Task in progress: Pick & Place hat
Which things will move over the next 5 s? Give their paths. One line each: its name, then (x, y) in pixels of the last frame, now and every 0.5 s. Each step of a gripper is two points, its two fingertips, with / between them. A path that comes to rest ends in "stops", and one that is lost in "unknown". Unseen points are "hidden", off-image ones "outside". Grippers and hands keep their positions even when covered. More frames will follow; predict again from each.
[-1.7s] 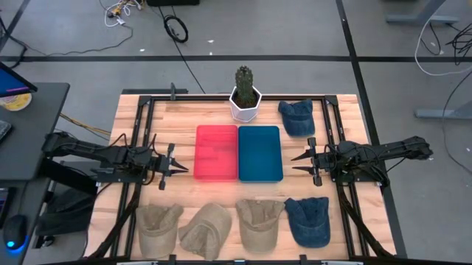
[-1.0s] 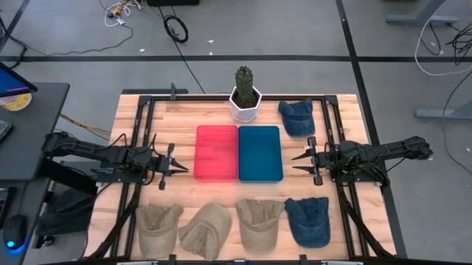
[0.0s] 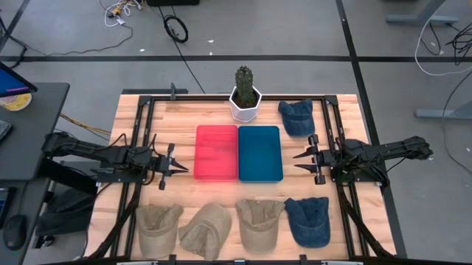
robot's right gripper: (294, 165)/(293, 158) (304, 157)/(302, 149) (358, 144)/(357, 135) (371, 122)/(369, 112) (383, 102)/(380, 90) (367, 87)/(365, 76) (344, 104)/(340, 94) (324, 158)/(321, 151) (320, 196)/(320, 189) (327, 221)/(326, 213) (323, 223)/(323, 216)

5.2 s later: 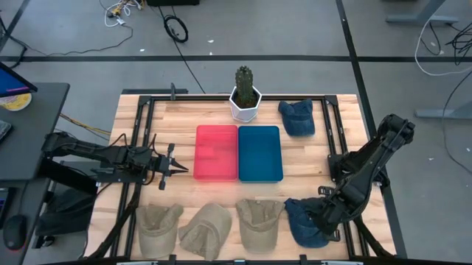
blue denim cap: (308, 221) (308, 221) (309, 221) (314, 225) (301, 214) (283, 188) (271, 166) (260, 153) stops
robot's right gripper: (321, 226)/(320, 216) (316, 231)/(314, 216) (313, 229)/(313, 220) (316, 232)/(316, 232) (306, 221)/(306, 221) (287, 193)/(287, 193) (275, 166)/(275, 166) (263, 156)/(263, 155) (263, 161)/(263, 160) (260, 164)/(260, 164) (260, 166)/(260, 162)

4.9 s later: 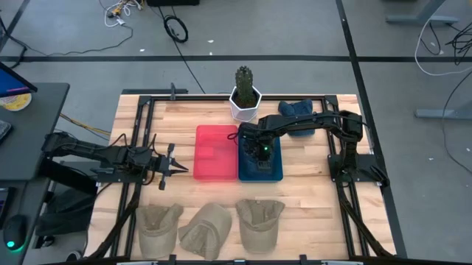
blue denim cap: (297, 118) (297, 118) (297, 118) (297, 118) (297, 118) (299, 118) (304, 118) (306, 120) (285, 135) (267, 145) (262, 146)
robot's right gripper: (260, 165)/(260, 163) (265, 165)/(265, 158) (272, 148)/(272, 141) (285, 118)/(287, 110) (293, 116)/(297, 106) (297, 120)/(302, 111) (301, 120)/(301, 120) (306, 117)/(306, 117) (288, 133)/(288, 133) (265, 144)/(265, 144) (254, 150)/(254, 149)

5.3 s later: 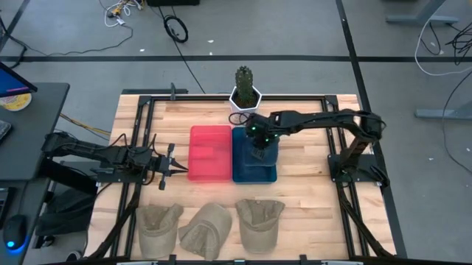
khaki cap: (259, 224) (259, 224) (259, 224) (259, 224) (259, 224) (259, 224) (259, 224) (259, 224) (258, 224) (259, 224) (250, 208)
robot's right gripper: (255, 145)/(255, 145) (251, 142)/(251, 142) (254, 150)/(254, 150) (256, 149)/(256, 149) (256, 151)/(258, 146) (253, 154)/(256, 147) (260, 194)/(260, 185) (263, 222)/(260, 211) (263, 231)/(260, 221) (262, 231)/(262, 230) (259, 225)/(259, 225)

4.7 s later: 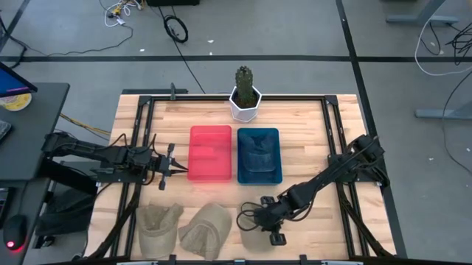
khaki cap: (259, 225) (244, 197) (229, 169) (219, 157) (214, 155) (212, 155) (212, 155) (212, 158) stops
robot's right gripper: (263, 230)/(263, 229) (252, 217)/(252, 217) (234, 175)/(234, 175) (221, 156)/(221, 156) (218, 161)/(218, 161) (218, 155)/(218, 155) (217, 158)/(217, 157) (218, 161)/(215, 153) (212, 159)/(212, 151) (211, 160)/(211, 152) (226, 165)/(224, 156)

